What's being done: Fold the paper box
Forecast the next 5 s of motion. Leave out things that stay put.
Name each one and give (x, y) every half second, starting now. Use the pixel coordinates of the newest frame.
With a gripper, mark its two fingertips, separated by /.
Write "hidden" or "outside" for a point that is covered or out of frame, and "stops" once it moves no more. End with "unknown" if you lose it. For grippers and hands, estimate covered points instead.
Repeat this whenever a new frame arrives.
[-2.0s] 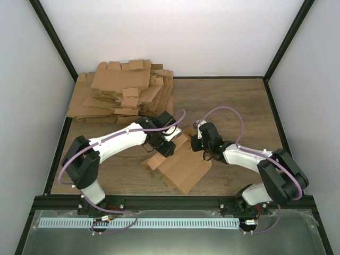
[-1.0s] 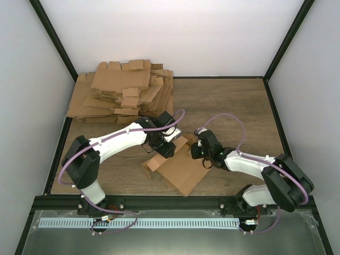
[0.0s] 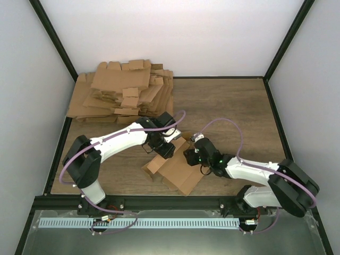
brown cardboard box blank: (178, 164) (178, 164) (178, 164) (179, 166) (181, 169) (180, 169) (180, 168) (185, 163) (188, 160) (187, 158) (186, 156)
robot's left gripper: (164, 150)/(171, 156) (164, 150)/(171, 156) (164, 150)/(171, 156) (165, 150)/(172, 156) (167, 153)/(174, 158) (166, 154)/(172, 160) (166, 152)/(172, 158) (168, 152)/(174, 157) (169, 149)/(176, 155) (166, 145)/(175, 149) (166, 144)/(175, 148)
robot's right gripper: (184, 153)/(192, 151) (188, 139)/(200, 137) (192, 116)/(198, 118) (188, 136)/(190, 137) (189, 143)/(192, 143) (191, 146)/(194, 145) (184, 148)/(188, 146) (183, 147)/(188, 143) (181, 146)/(186, 141) (180, 142)/(185, 138) (181, 132)/(185, 129)

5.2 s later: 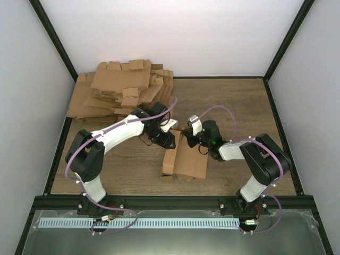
brown cardboard box blank: (186, 155) (185, 158) (186, 158) (184, 161) (181, 163) (180, 162) (180, 161) (179, 160) (179, 159) (179, 156) (179, 162)
robot's right gripper: (183, 131)/(183, 131) (187, 137)/(187, 136) (187, 135)/(187, 135) (188, 140)/(188, 140) (189, 145)/(190, 145) (189, 146)/(190, 146) (189, 142)/(189, 142) (187, 138)/(193, 137) (188, 137)/(188, 137) (186, 131)/(187, 131) (191, 141)/(191, 141)

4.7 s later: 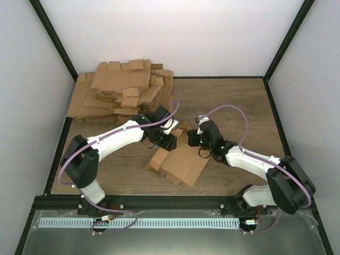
brown cardboard box blank: (179, 156) (180, 166) (181, 164) (181, 164) (180, 163) (177, 164) (177, 166) (177, 167) stops
robot's left gripper: (166, 142)/(175, 147) (170, 148)/(179, 153) (171, 147)/(179, 152) (171, 147)/(179, 151) (170, 146)/(179, 149) (169, 145)/(176, 150) (169, 146)/(175, 152) stops
robot's right gripper: (188, 133)/(188, 133) (191, 142)/(191, 142) (191, 141)/(191, 141) (190, 143)/(190, 143) (190, 146)/(190, 146) (186, 147)/(187, 147) (182, 150)/(193, 147) (192, 143)/(203, 140) (196, 143)/(203, 141) (194, 144)/(201, 142) (194, 126)/(198, 126)

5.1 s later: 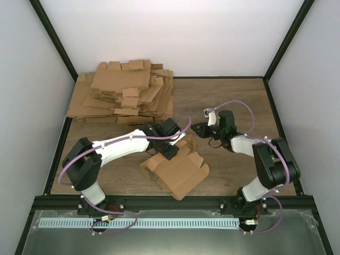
brown cardboard box blank: (177, 168) (175, 169) (173, 172) (169, 173) (164, 175) (160, 175) (159, 178) (158, 180) (157, 178) (162, 176) (169, 173)
robot's left gripper: (169, 148)/(176, 154) (169, 147)/(175, 154) (169, 150)/(174, 157) (167, 150)/(171, 157) (165, 151)/(169, 159) (164, 152)/(167, 161) (163, 155)/(166, 164) (164, 155)/(166, 163) (166, 150)/(169, 159) (167, 148)/(171, 156) (169, 147)/(173, 155)
robot's right gripper: (192, 127)/(194, 126) (187, 141)/(189, 141) (186, 148)/(188, 146) (183, 151)/(187, 148) (181, 156)/(185, 153) (177, 161)/(181, 156) (175, 168)/(178, 162) (175, 171)/(177, 166) (173, 171)/(176, 166) (175, 162)/(178, 158) (179, 151)/(181, 150)

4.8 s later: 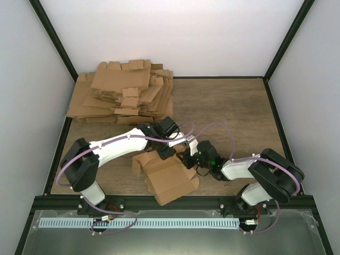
brown cardboard box blank: (167, 174) (174, 171) (175, 169) (174, 170) (172, 171) (170, 172) (170, 173) (170, 172) (169, 170) (169, 166) (175, 147)
robot's left gripper: (168, 147)/(172, 155) (172, 146)/(177, 153) (174, 145)/(182, 153) (167, 129)/(183, 138) (170, 139)/(183, 144) (169, 140)/(180, 145) (170, 142)/(179, 145) (170, 143)/(179, 146) (171, 143)/(179, 146) (164, 132)/(178, 137) (140, 116)/(158, 120)
robot's right gripper: (177, 154)/(180, 152) (183, 147)/(184, 147) (186, 146)/(186, 146) (182, 144)/(183, 144) (179, 147)/(179, 147) (177, 147)/(178, 147) (176, 148)/(178, 147) (176, 151)/(179, 149) (174, 146)/(176, 144) (176, 142)/(176, 142) (186, 131)/(187, 131)

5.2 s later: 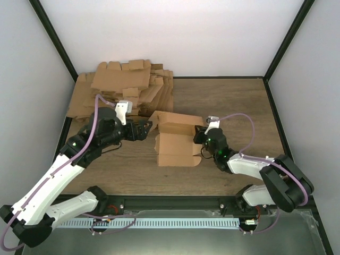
brown cardboard box blank: (177, 138) (186, 133) (187, 132) (188, 133) (185, 133) (177, 136) (171, 143) stops
robot's left gripper: (134, 121)/(152, 123) (139, 135)/(154, 140) (149, 144)/(163, 149) (166, 135)/(175, 138) (168, 129)/(168, 129) (162, 133)/(163, 133) (160, 138)/(161, 139) (160, 137)/(165, 139) (153, 125)/(166, 129) (155, 128)/(166, 131) (156, 133)/(167, 137)
robot's right gripper: (196, 126)/(197, 126) (203, 129)/(204, 129) (205, 127)/(205, 128) (206, 129)/(206, 129) (198, 129)/(207, 135) (187, 149)/(198, 153) (187, 141)/(196, 142) (187, 131)/(193, 132) (187, 131)/(193, 132) (189, 129)/(198, 127) (180, 118)/(192, 110)

